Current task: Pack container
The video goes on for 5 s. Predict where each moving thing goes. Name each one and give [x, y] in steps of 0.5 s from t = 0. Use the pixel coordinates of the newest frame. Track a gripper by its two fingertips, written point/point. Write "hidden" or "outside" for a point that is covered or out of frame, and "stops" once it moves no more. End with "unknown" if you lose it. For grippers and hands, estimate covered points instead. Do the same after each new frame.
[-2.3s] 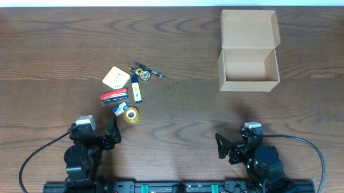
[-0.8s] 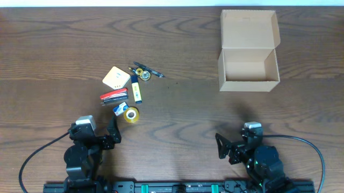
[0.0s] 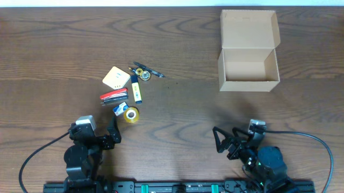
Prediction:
open cardboard box: [249, 51] [249, 51] [249, 51] [249, 51] [249, 51] [248, 52] [238, 52] [229, 53] [216, 56] [200, 60] [198, 66]
robot's right gripper: [215, 129]/[233, 129] [213, 120]/[232, 115] [207, 103]/[232, 96] [205, 76]/[232, 67] [217, 64]/[243, 58] [214, 75]/[232, 73] [217, 73]/[228, 72] [220, 76]/[222, 75] [194, 85]/[194, 85] [171, 92]/[171, 92] [165, 90]/[165, 90]

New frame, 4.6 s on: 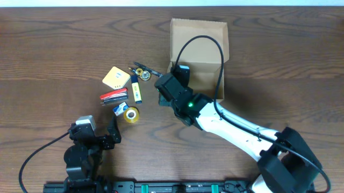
open cardboard box: [198, 61] [198, 67] [194, 65] [185, 59] [172, 55] [160, 56] [190, 67] [195, 65] [191, 64] stops
black pen: [149, 70] [149, 70] [148, 67] [146, 66] [146, 66] hidden hidden hidden hidden hidden [156, 68]
correction tape dispenser: [141, 73] [141, 73] [141, 73] [140, 74] [137, 74] [132, 76] stops
robot's right gripper: [169, 89]/[169, 89] [167, 91]/[167, 92] [164, 86]/[165, 86] [160, 85]/[160, 85] [146, 83]/[146, 83] [143, 89]/[143, 89] [162, 89]/[163, 89] [167, 88]/[167, 88] [161, 89]/[171, 89] [151, 87]/[178, 88] [179, 82]/[211, 81]

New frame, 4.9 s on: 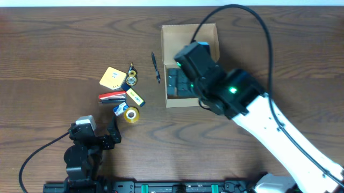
robot's left gripper: [88, 120]/[114, 116] [88, 120]/[114, 116] [88, 120]/[114, 116] [88, 120]/[114, 116] [88, 120]/[114, 116] [88, 120]/[114, 116] [88, 120]/[114, 116] [88, 120]/[114, 116] [88, 120]/[114, 116] [89, 119]/[115, 116] [83, 99]/[112, 99]
robot's right gripper: [170, 78]/[201, 78] [210, 95]/[244, 89] [223, 112]/[255, 101] [230, 119]/[263, 106] [232, 114]/[266, 101] stops

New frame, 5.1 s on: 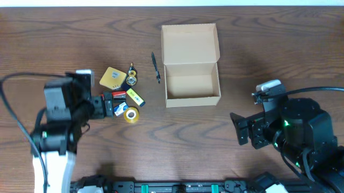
robot's left gripper: [83, 95]/[112, 95] [82, 71]/[110, 73] [84, 62]/[110, 63] [81, 59]/[105, 58] [93, 57]/[116, 59] [98, 62]/[121, 65] [99, 65]/[121, 67] [104, 70]/[125, 72] [109, 73]/[130, 76] [105, 73]/[126, 79] [105, 73]/[125, 81]

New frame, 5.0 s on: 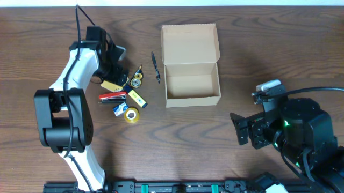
small yellow notepad: [114, 81] [114, 81] [114, 81] [114, 81] [114, 80] [114, 80] [114, 79] [114, 79] [112, 57] [153, 45] hidden
robot's left gripper: [105, 73]/[125, 81] [106, 80]/[125, 88] [104, 79]/[123, 89] [104, 78]/[122, 88] [101, 77]/[120, 88] [103, 77]/[122, 87] [108, 79]/[120, 85] [107, 81]/[119, 87] [103, 58]/[117, 62] [143, 44]/[158, 50] [180, 61]/[196, 68]

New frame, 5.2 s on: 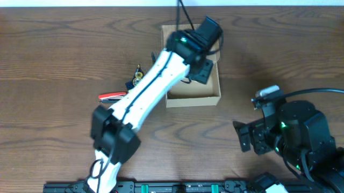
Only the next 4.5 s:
small yellow notepad: hidden hidden [184, 79] [179, 81] [178, 85] stops
robot's left gripper: [187, 70]/[203, 76] [182, 75]/[197, 79] [178, 83]/[192, 86] [167, 77]/[190, 81] [180, 71]/[193, 74] [186, 77]/[186, 77] [187, 81]/[188, 82] [188, 77]/[189, 77] [181, 60]/[181, 60] [183, 55]/[192, 58]

